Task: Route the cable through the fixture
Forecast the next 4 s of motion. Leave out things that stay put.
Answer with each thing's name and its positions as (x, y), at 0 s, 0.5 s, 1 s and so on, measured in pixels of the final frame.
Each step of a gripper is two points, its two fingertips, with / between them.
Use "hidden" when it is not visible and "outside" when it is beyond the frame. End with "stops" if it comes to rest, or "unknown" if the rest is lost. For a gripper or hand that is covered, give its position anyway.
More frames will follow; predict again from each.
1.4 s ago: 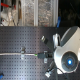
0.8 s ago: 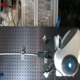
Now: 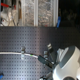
robot gripper: (51, 61)/(50, 63) (48, 60)/(47, 62) (44, 59)/(44, 60) (41, 58)/(40, 59) (40, 57)/(38, 59) (39, 57)/(38, 58) (39, 57)/(37, 58) (38, 55)/(37, 56) (38, 55)/(36, 56)

